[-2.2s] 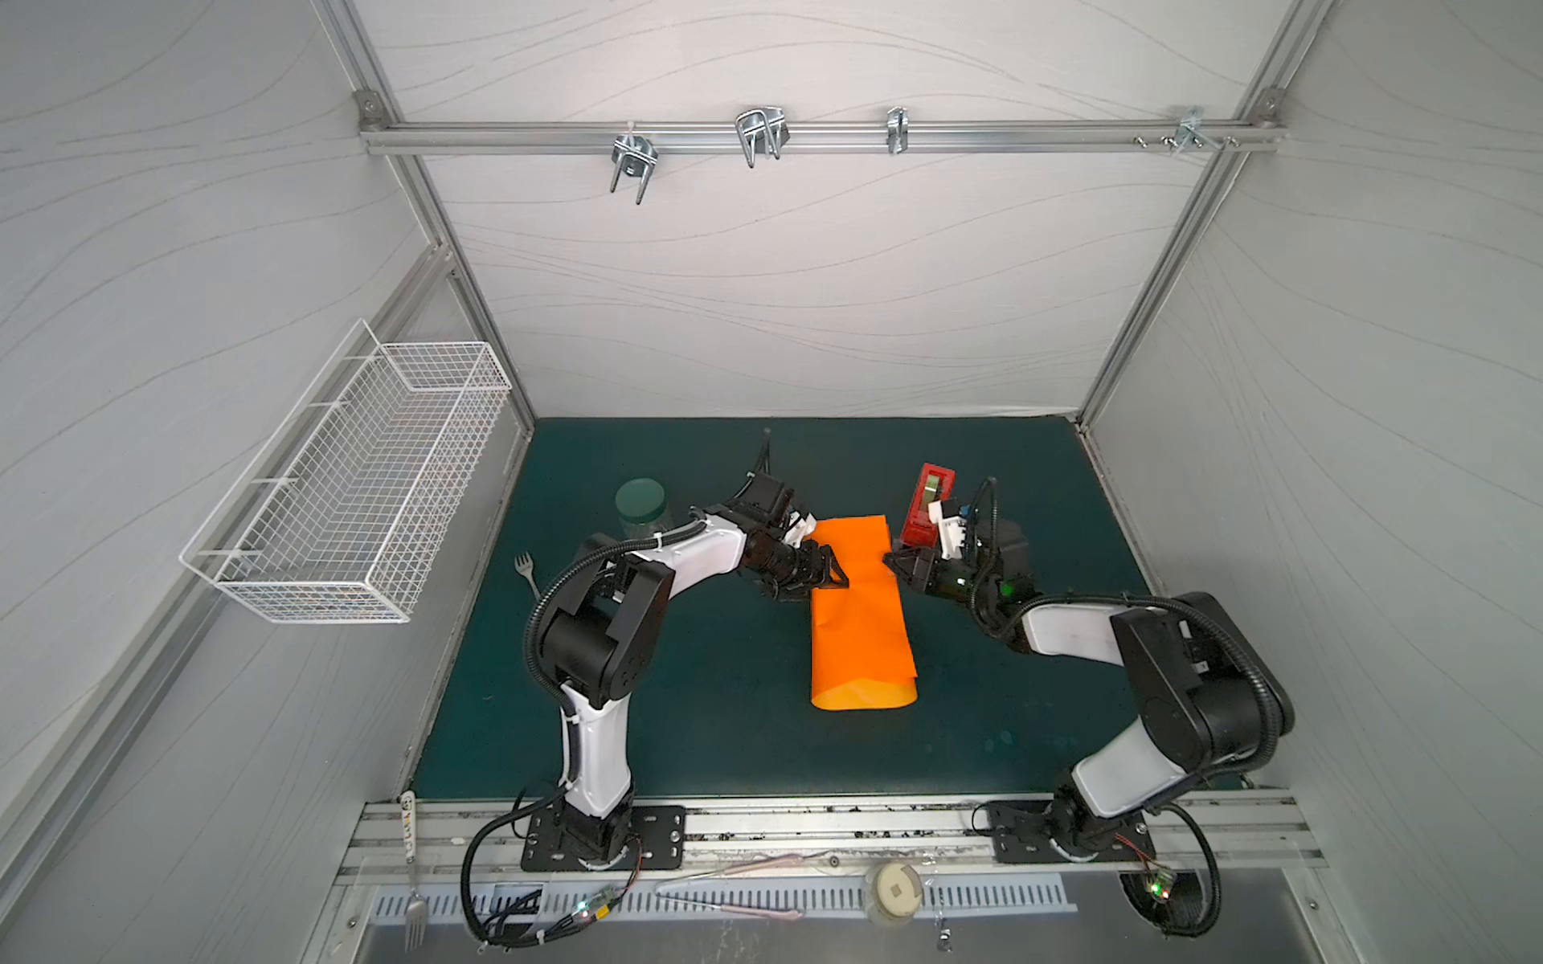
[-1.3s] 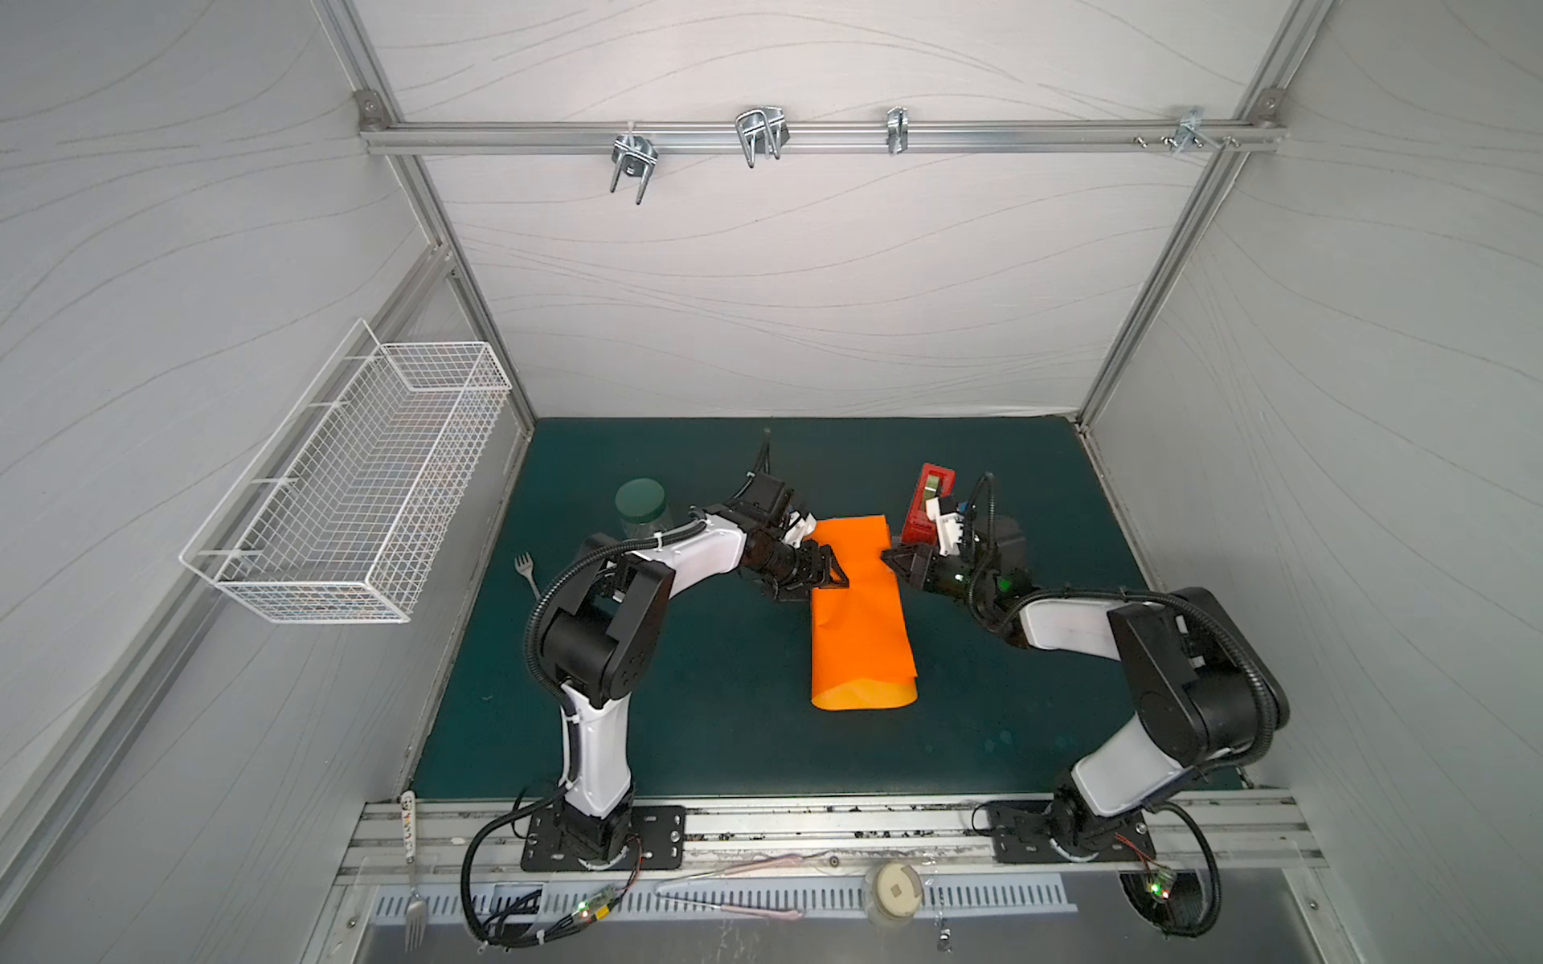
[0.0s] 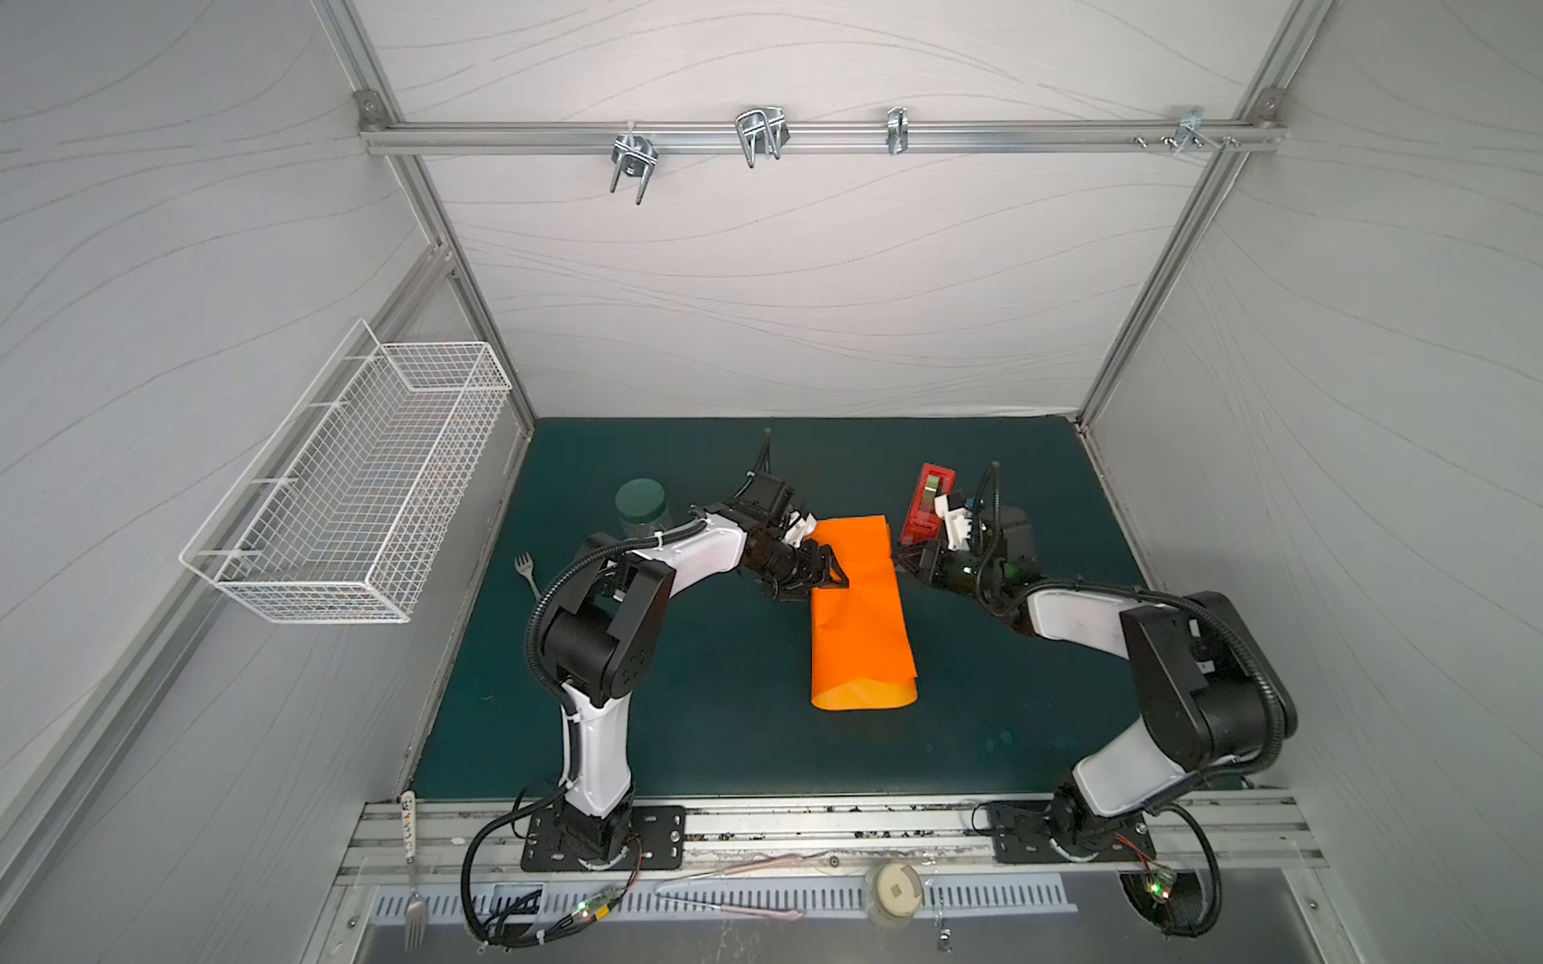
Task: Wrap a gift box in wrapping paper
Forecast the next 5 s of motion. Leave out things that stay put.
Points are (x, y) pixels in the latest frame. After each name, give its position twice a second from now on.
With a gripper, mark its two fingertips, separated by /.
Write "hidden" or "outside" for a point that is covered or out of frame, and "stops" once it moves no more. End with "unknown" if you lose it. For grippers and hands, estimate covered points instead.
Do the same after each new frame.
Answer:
right gripper: (894, 562)/(897, 554) (909, 561)/(900, 544) (915, 587)/(899, 567) (918, 599)/(902, 585) (919, 597)/(903, 587) (919, 588)/(902, 581) (919, 590)/(902, 581) (919, 590)/(902, 581) (919, 583)/(903, 576) stops

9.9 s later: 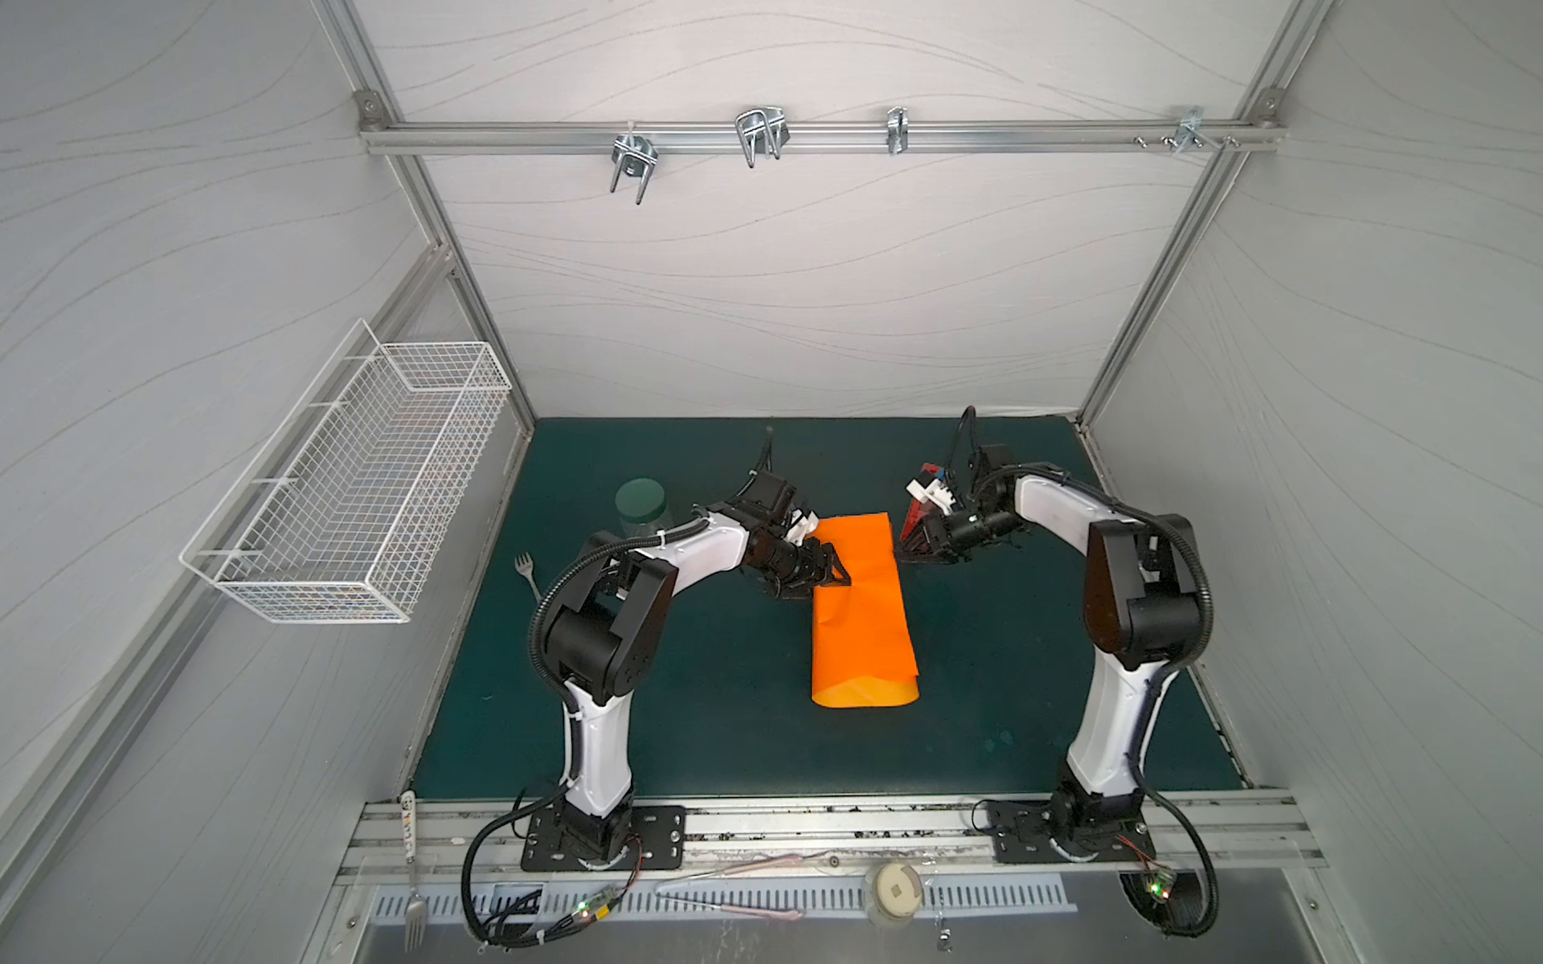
box in orange wrapping paper: (861, 610) (861, 610) (861, 610) (861, 610) (861, 610) (861, 610) (861, 610) (861, 610) (856, 601) (848, 586) (839, 573)
left gripper: (851, 586)/(851, 581) (851, 586)/(851, 581) (851, 586)/(851, 581) (851, 586)/(851, 581) (851, 586)/(851, 581) (851, 586)/(851, 581) (852, 584)/(852, 580) (852, 583)/(852, 578) (844, 577)/(844, 572) (832, 566)/(832, 561) (818, 553)/(818, 549)
right gripper: (899, 557)/(897, 552) (897, 557)/(894, 552) (894, 557)/(892, 552) (889, 559)/(887, 554) (879, 567)/(878, 562) (874, 572)/(873, 567) (892, 568)/(885, 556) (893, 582)/(887, 570) (871, 585)/(869, 578) (860, 568)/(857, 562) (859, 558)/(855, 551)

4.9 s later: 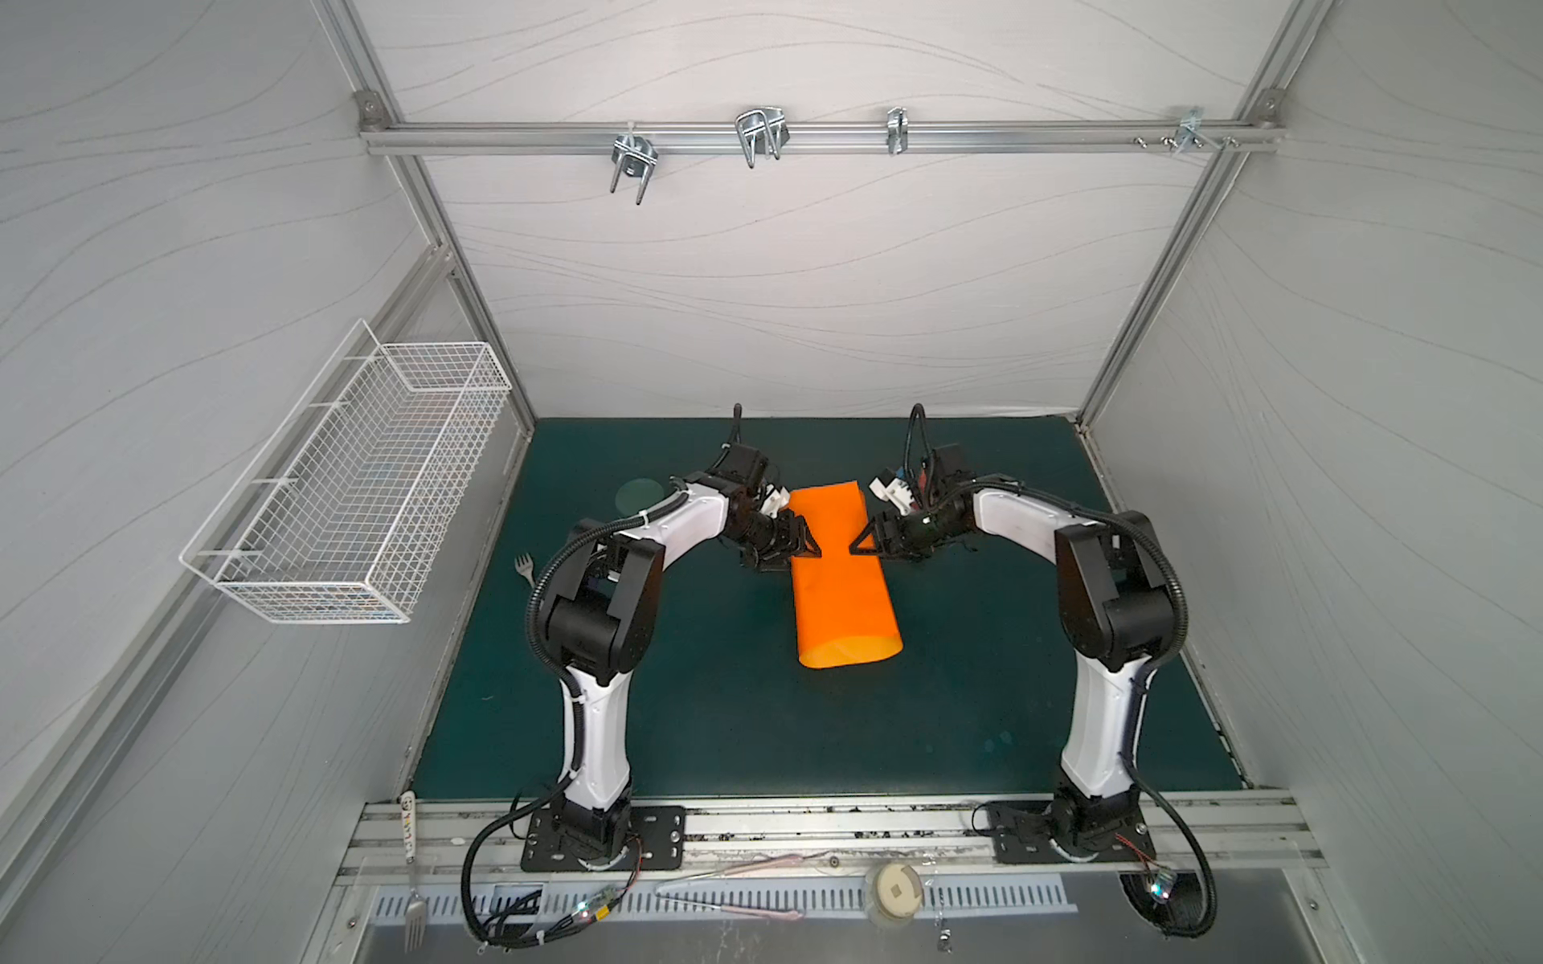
left gripper: (822, 557)/(822, 552) (803, 540)/(803, 535) (822, 535)/(822, 530) (825, 533)/(825, 529) (827, 531)/(827, 526) (794, 572)/(798, 565) (818, 596)/(825, 589) (819, 599)/(826, 591) (816, 607)/(823, 596) (813, 612)/(820, 602) (817, 619)/(825, 610)
right gripper: (851, 554)/(849, 549) (890, 571)/(880, 559) (849, 612)/(844, 607) (846, 614)/(841, 604) (846, 612)/(841, 595) (849, 612)/(844, 595) (853, 610)/(848, 603) (859, 609)/(854, 603) stops

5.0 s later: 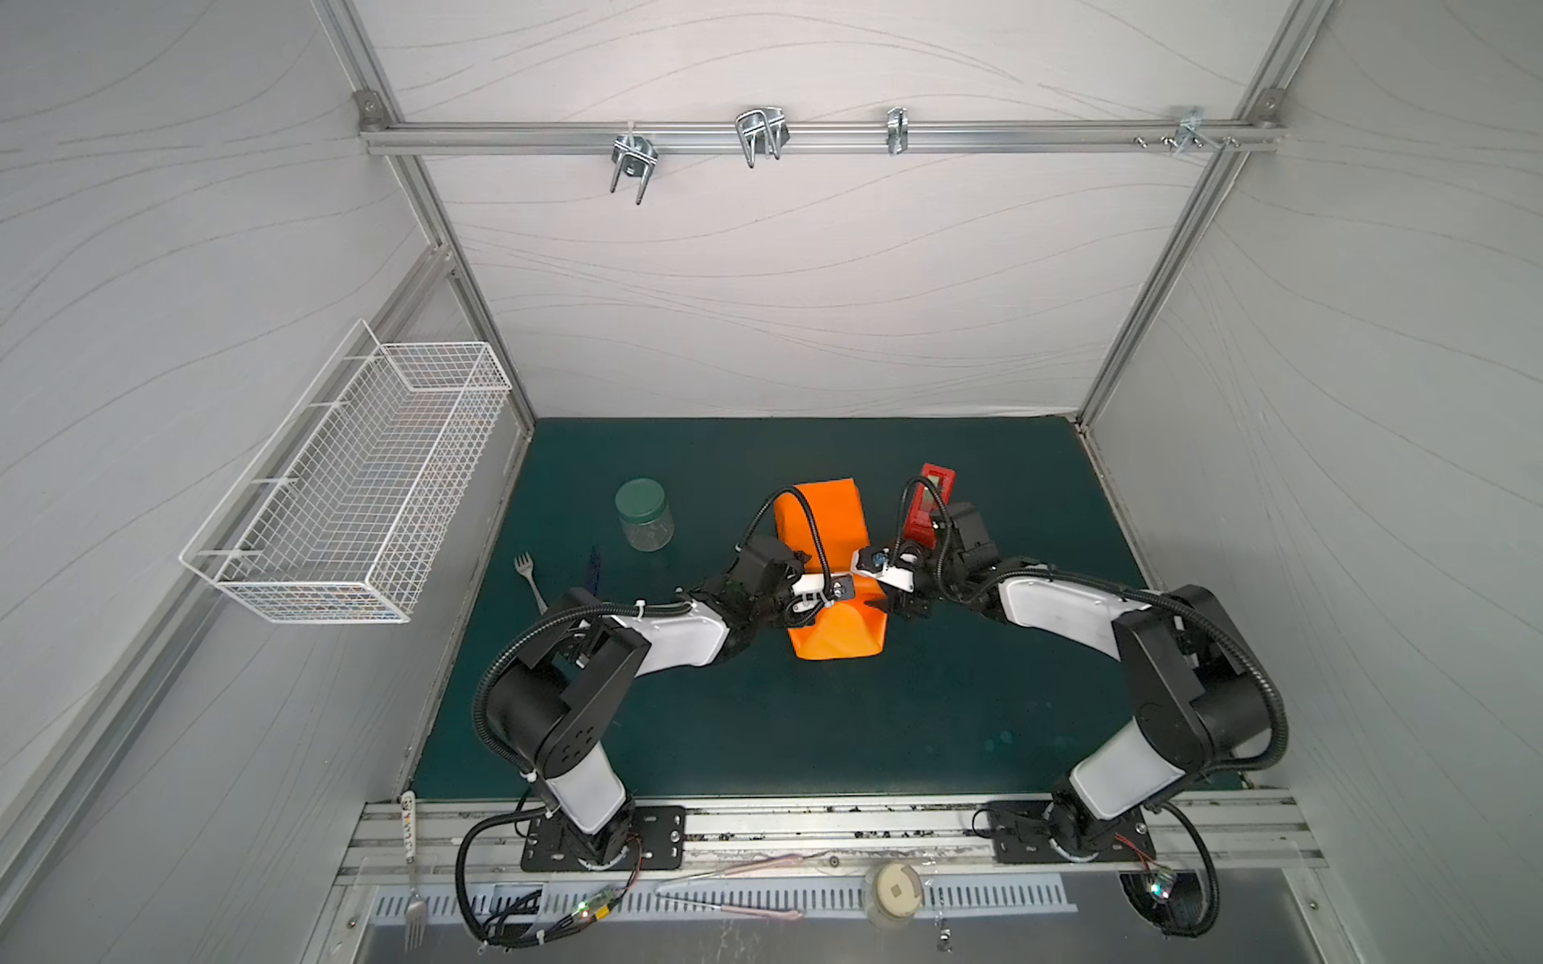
left gripper: (817, 619)/(825, 610) (829, 622)/(834, 615) (832, 622)/(837, 615) (832, 622)/(837, 615) (832, 622)/(837, 615) (832, 622)/(837, 615) (832, 622)/(837, 615) (829, 623)/(833, 616) (813, 629)/(817, 622) (788, 646)/(796, 639) (798, 646)/(803, 639)
right gripper: (870, 607)/(865, 600) (909, 619)/(904, 607) (882, 605)/(878, 598) (868, 624)/(865, 619) stops

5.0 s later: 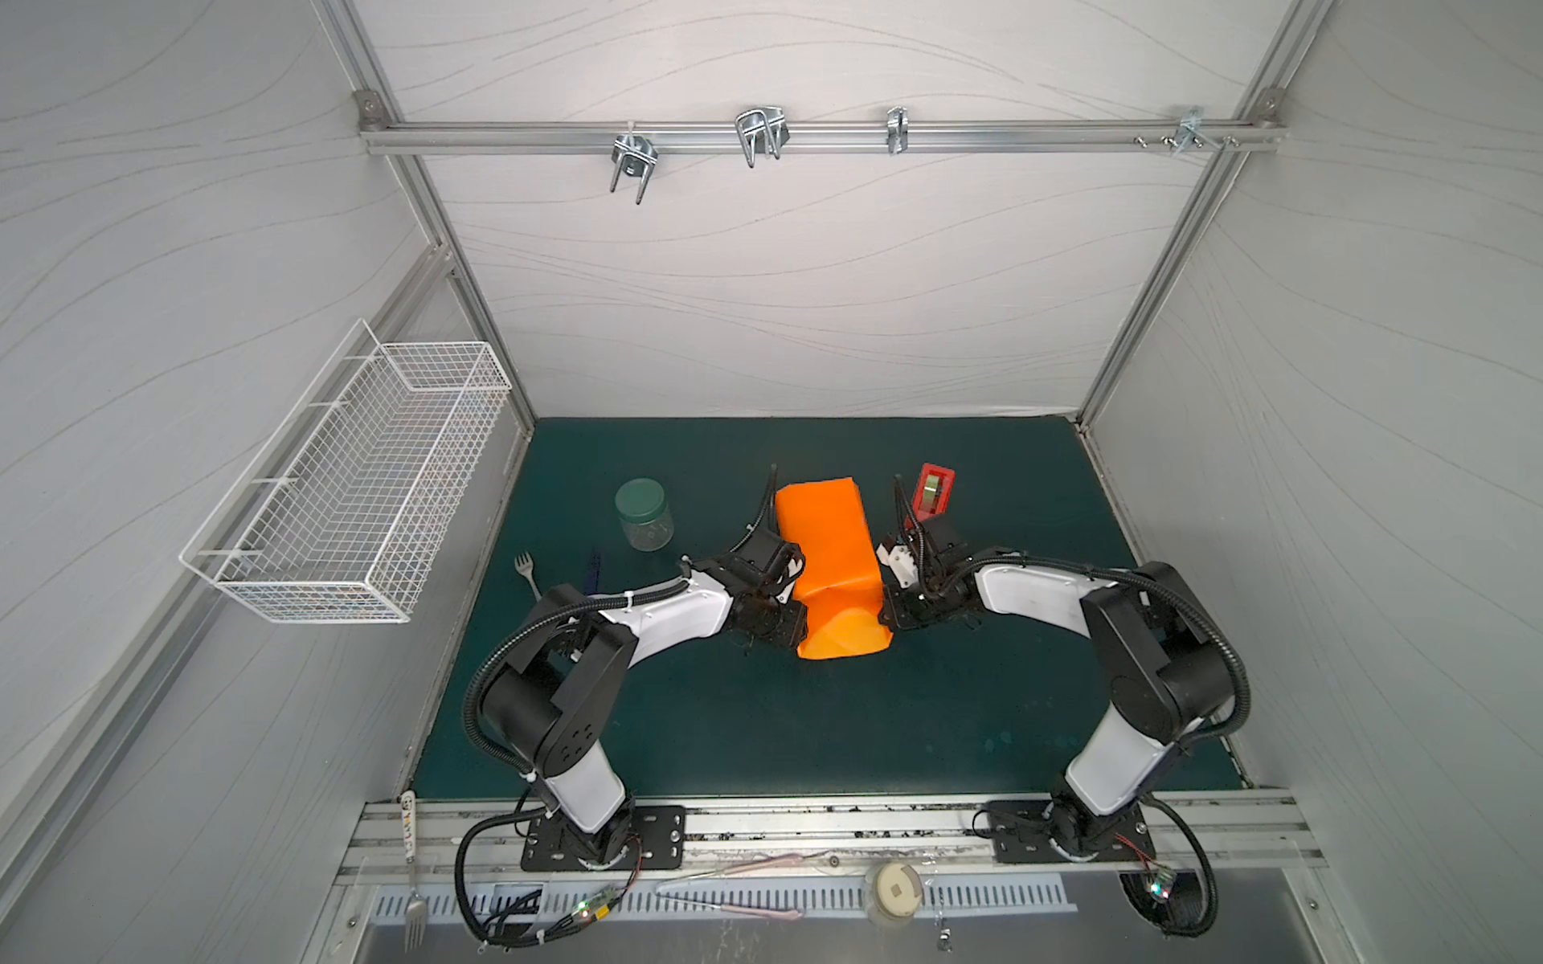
left gripper: (798, 646)/(803, 639) (803, 641)/(810, 636) (808, 639)/(813, 634) (808, 639)/(813, 634) (808, 639)/(813, 634) (808, 641)/(813, 637) (808, 643)/(813, 638) (815, 638)/(820, 632) (827, 630)/(833, 622) (839, 621)/(846, 612) (838, 614)/(843, 606)

